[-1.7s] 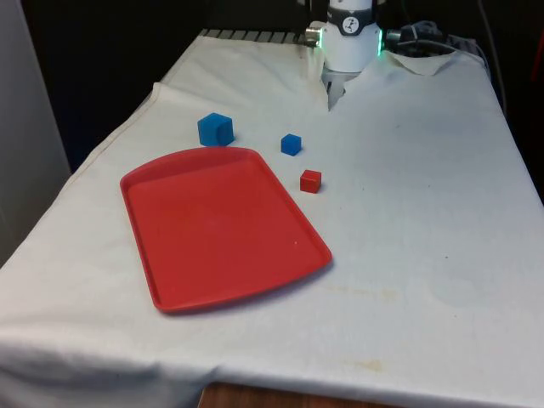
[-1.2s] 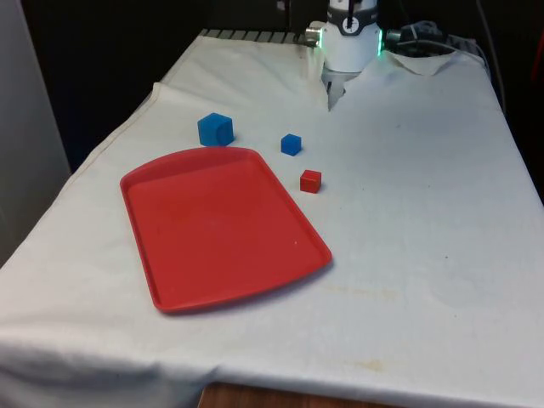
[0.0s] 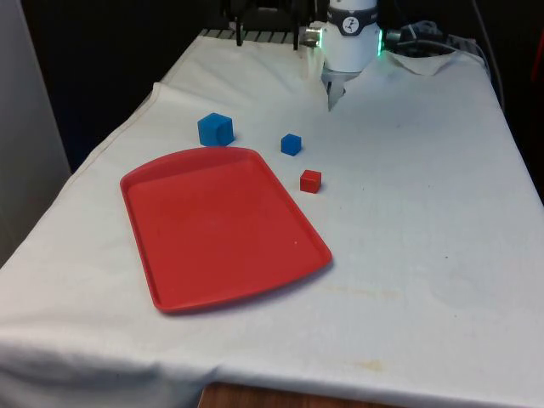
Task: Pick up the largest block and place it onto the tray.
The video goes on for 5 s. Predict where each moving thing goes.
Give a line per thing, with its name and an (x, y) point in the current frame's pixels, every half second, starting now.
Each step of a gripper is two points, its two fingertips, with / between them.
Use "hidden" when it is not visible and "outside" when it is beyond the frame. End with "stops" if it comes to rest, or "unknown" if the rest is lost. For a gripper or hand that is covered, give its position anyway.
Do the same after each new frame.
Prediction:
black two-finger gripper: (239, 45)/(296, 49) (223, 64)/(276, 70) (210, 79)/(261, 89) (195, 87)/(243, 99) (189, 90)/(235, 102) (189, 96)/(233, 108) (193, 102)/(234, 115) (191, 110)/(230, 123) (188, 118)/(226, 131) (194, 120)/(231, 135) (200, 123)/(227, 135)

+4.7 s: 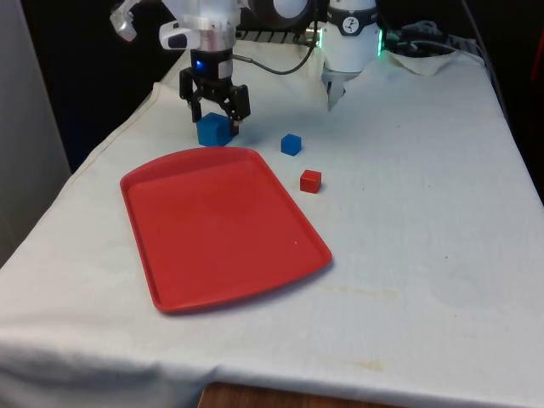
large blue block: (214, 130) (213, 129) (211, 128) (207, 122) (202, 117) (199, 116) (196, 116) (200, 134) (206, 161) (208, 187) (209, 199)
black two-finger gripper: (196, 122)/(233, 136) (202, 124)/(223, 135) (199, 122)/(221, 134) (196, 116)/(217, 128) (191, 109)/(213, 121) (187, 109)/(211, 121) (184, 110)/(209, 122) (187, 127)/(214, 141) (192, 153)/(221, 169) (192, 176)/(224, 193) (187, 183)/(229, 200)

